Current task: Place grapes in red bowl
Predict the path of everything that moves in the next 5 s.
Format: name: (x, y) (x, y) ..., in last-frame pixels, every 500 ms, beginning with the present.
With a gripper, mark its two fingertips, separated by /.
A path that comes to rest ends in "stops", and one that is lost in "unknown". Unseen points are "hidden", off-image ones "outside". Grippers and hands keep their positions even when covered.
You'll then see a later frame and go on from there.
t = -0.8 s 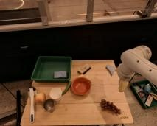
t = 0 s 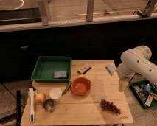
robot's right gripper: (121, 91)/(116, 73) (120, 91)/(116, 73) (120, 93)/(115, 75) (120, 100)/(114, 81) (118, 106)/(112, 88) (117, 110)/(110, 91) (115, 112)/(108, 94) (115, 113)/(107, 96) (114, 114)/(106, 96) (114, 114)/(106, 97) (113, 113)/(106, 98)

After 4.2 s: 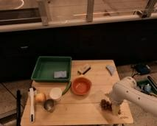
robot's right gripper: (114, 114)/(106, 96) (114, 113)/(106, 97) (113, 113)/(105, 98) (112, 111)/(106, 100) (111, 108)/(107, 101) (110, 105)/(108, 101) (113, 110)/(106, 97) (113, 110)/(106, 98) (114, 113)/(106, 97) (115, 115)/(105, 96) (114, 116)/(106, 98)

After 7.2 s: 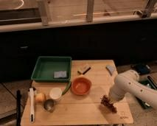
bunch of purple grapes: (108, 104) (105, 102) (102, 100) (99, 100) (96, 99) (93, 98) (90, 98) (87, 97) (84, 96) (81, 95) (77, 94)
robot's right gripper: (110, 102)/(109, 101) (109, 102)/(109, 101) (106, 101)/(106, 99) (104, 99)/(103, 98) (99, 98)/(98, 97) (94, 97)/(93, 96) (90, 96)/(89, 94) (87, 94)/(86, 92) (85, 92)/(84, 91) (82, 91)/(81, 90) (80, 91)/(79, 90)

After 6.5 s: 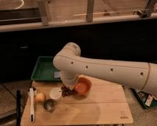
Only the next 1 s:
bunch of purple grapes: (68, 91) (66, 91) (62, 91)
robot's right gripper: (70, 90)/(69, 89) (67, 89)/(65, 89) (63, 89)/(61, 88)

